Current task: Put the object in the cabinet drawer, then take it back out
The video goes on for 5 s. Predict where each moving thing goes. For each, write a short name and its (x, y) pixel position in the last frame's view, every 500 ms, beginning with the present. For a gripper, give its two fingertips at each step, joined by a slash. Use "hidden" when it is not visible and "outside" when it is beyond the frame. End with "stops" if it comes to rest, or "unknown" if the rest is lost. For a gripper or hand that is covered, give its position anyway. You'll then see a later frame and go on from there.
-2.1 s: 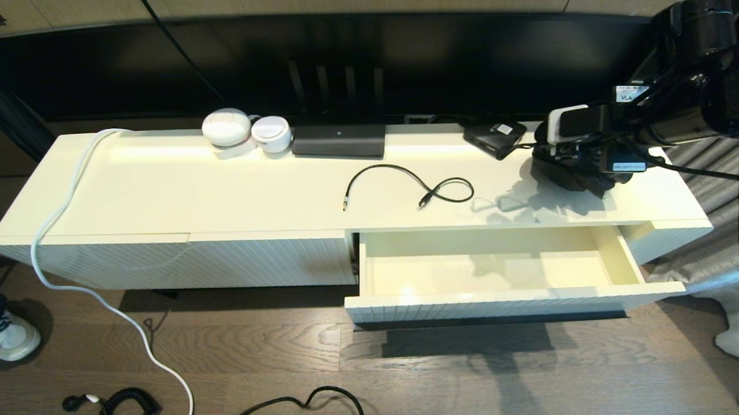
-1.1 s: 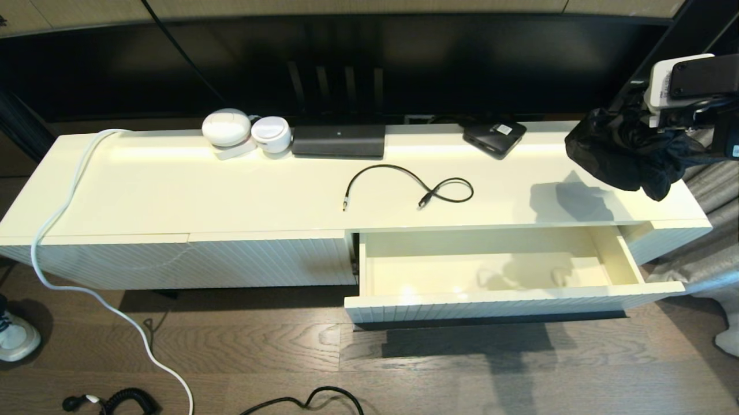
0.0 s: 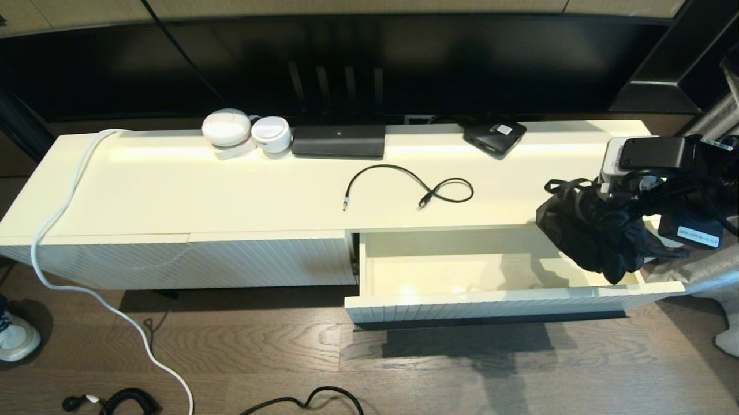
black folded umbrella: (599, 229) (588, 239) (577, 251) (559, 255) (540, 259) (525, 262) (518, 262) (511, 263) stops
robot's right gripper: (640, 208)/(640, 205) (623, 220)/(624, 218) (606, 236)/(607, 234) (571, 246)/(571, 244) (544, 253)/(545, 251) (525, 253)/(525, 252) (509, 258)/(510, 252) (505, 264)/(514, 228) (517, 238)/(539, 188) (522, 224)/(565, 174) (482, 211)/(543, 191)

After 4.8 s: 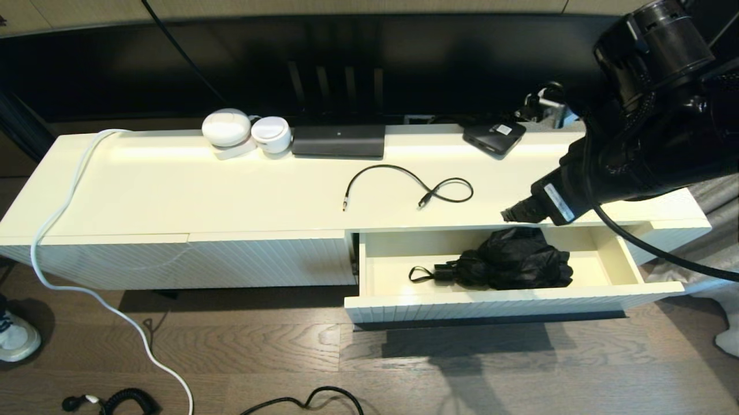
robot's right gripper: (504, 217)/(560, 182) (457, 216)/(517, 206) (432, 219)/(485, 214) (418, 210)/(469, 210) (408, 203)/(458, 208) (424, 207)/(472, 206) (446, 207)/(491, 188) (447, 201)/(491, 184) (447, 199)/(491, 183) stops

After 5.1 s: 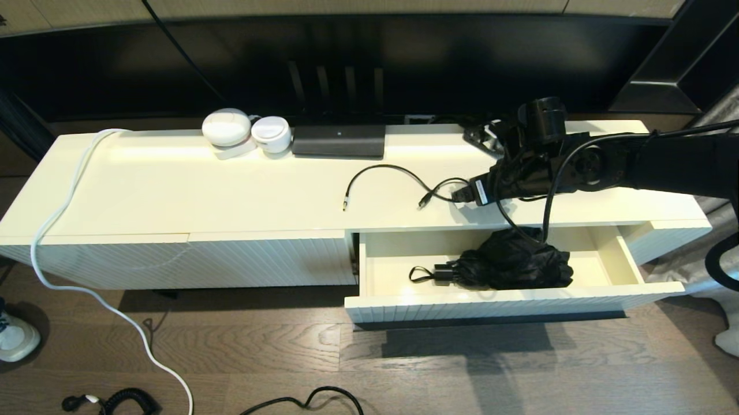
short black cable: (410, 187) (410, 187) (410, 187) (410, 187) (410, 187) (410, 187) (410, 187) (408, 189) (410, 187) (420, 181) (473, 210)
robot's right gripper: (450, 194)/(493, 180) (452, 192)/(495, 178) (452, 194)/(495, 180) (452, 195)/(494, 181) (451, 193)/(493, 179) (450, 194)/(493, 180) (459, 192)/(484, 184) (468, 189)/(469, 189) (468, 185)/(469, 185) (478, 175)/(480, 175) (541, 190)/(542, 190)

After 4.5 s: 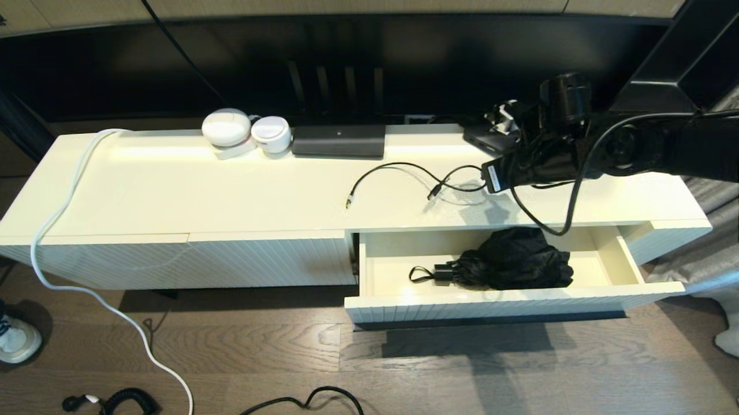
short black cable: (420, 181) (477, 212) (528, 242) (538, 256) (528, 252) (522, 250) (521, 249) stops
robot's right gripper: (481, 175)/(482, 174) (546, 192)/(547, 192) (615, 237)/(617, 237) (628, 259)/(630, 259) (603, 249)/(604, 248) (589, 245)/(591, 245) (595, 248)/(597, 247) (595, 247)/(596, 247) (574, 240)/(601, 238) (574, 217)/(622, 213) (580, 242)/(634, 232)

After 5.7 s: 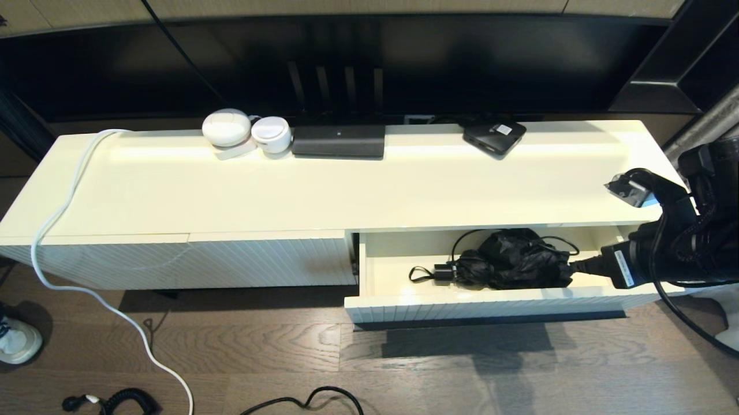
robot's right gripper: (574, 268)/(604, 261) (577, 275)/(579, 275) (563, 264)/(564, 264) (553, 269)/(554, 268) (546, 262)/(547, 262) (541, 253)/(542, 253) (534, 250)/(535, 250) (531, 248)/(532, 248) (544, 239)/(546, 239) (546, 235)/(546, 235) (530, 237)/(531, 237)

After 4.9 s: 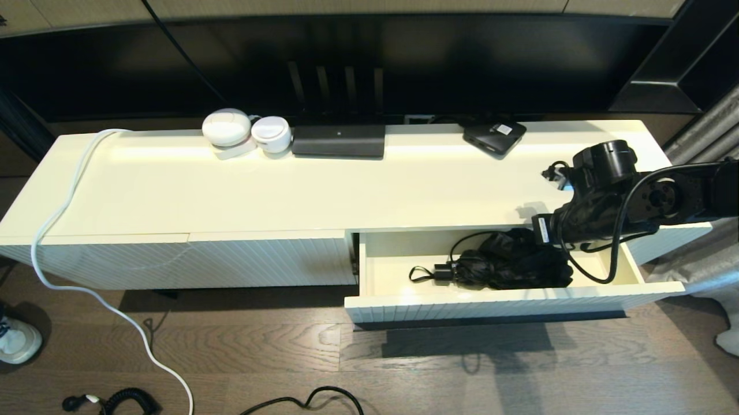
robot's right gripper: (531, 237)/(533, 237) (523, 244)/(524, 244) (520, 240)/(521, 240) (538, 223)/(539, 223) (574, 277)/(575, 276) (585, 353)/(586, 352) (576, 397)/(577, 396) (562, 358)/(563, 358) (555, 340)/(557, 340) (556, 334)/(558, 333) (548, 319)/(549, 319)

